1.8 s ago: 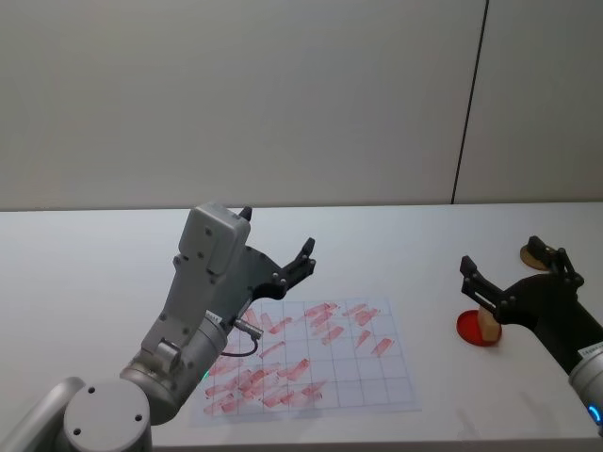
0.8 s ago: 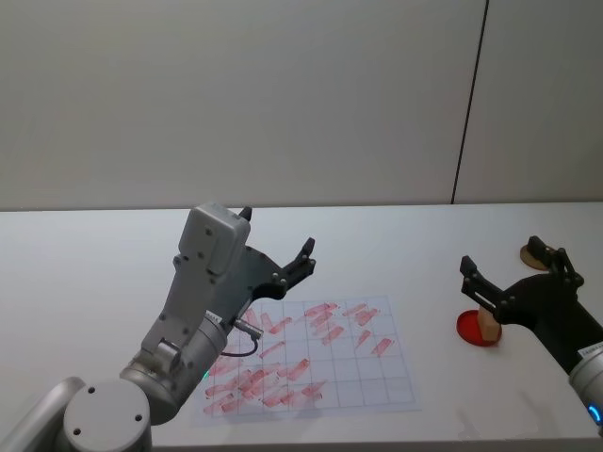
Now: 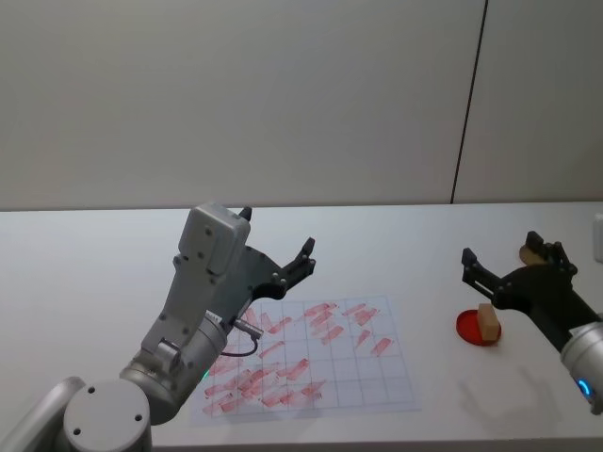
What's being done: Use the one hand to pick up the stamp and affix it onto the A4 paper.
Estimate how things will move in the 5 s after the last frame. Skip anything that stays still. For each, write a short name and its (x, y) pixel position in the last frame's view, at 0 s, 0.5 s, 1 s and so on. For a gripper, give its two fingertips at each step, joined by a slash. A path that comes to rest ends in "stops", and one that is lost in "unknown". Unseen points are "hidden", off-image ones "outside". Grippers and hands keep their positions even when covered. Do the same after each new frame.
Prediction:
wooden stamp: (488, 322) (488, 322) (488, 322) (488, 322) (488, 322) (487, 322) (482, 320) (483, 312) (479, 308) (473, 313) (466, 318)
robot's right gripper: (463, 257)/(523, 240) (467, 263)/(524, 251) (471, 276)/(527, 270) (469, 295)/(524, 292) (463, 312)/(514, 308) (463, 318)/(492, 316) (472, 321)/(484, 320) (473, 308)/(485, 307) (469, 307)/(481, 305) (460, 316)/(471, 315) (457, 321)/(468, 320)

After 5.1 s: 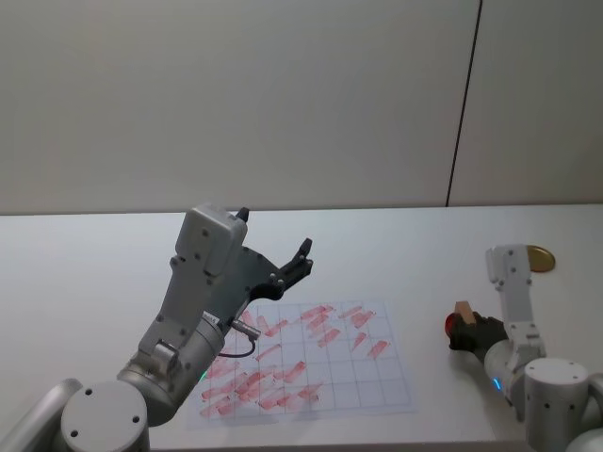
wooden stamp: (464, 319) (466, 319) (462, 313) (438, 289) (414, 265) (376, 297) (362, 334) (358, 350) (355, 351) (354, 349) (361, 322)
robot's right gripper: (457, 323)/(468, 322) (457, 333)/(469, 331) (458, 320)/(470, 319) (451, 258)/(464, 257) (411, 256)/(424, 254) (362, 303)/(373, 299) (354, 341)/(364, 336) (352, 360)/(363, 355) (350, 363)/(361, 358) (350, 363)/(361, 358) (344, 320)/(355, 315)

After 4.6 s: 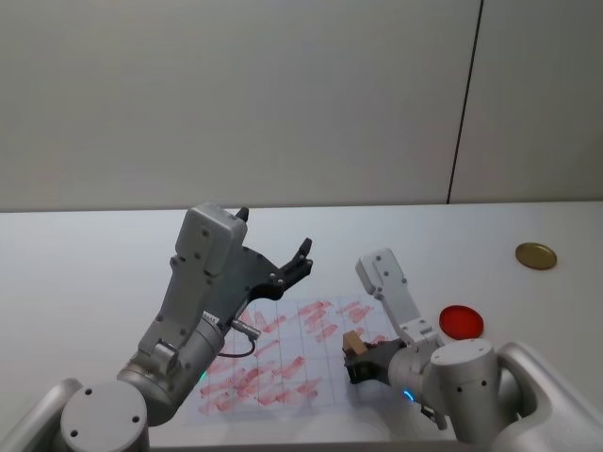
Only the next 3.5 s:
wooden stamp: (354, 348) (363, 312) (372, 276) (417, 277) (460, 289) (471, 299) (468, 306) (464, 314)
robot's right gripper: (350, 358)/(360, 353) (342, 305)/(354, 300) (358, 278)/(370, 274) (410, 281)/(422, 278) (454, 293)/(466, 291) (464, 304)/(476, 302) (456, 312)/(471, 310) (441, 311)/(479, 305)

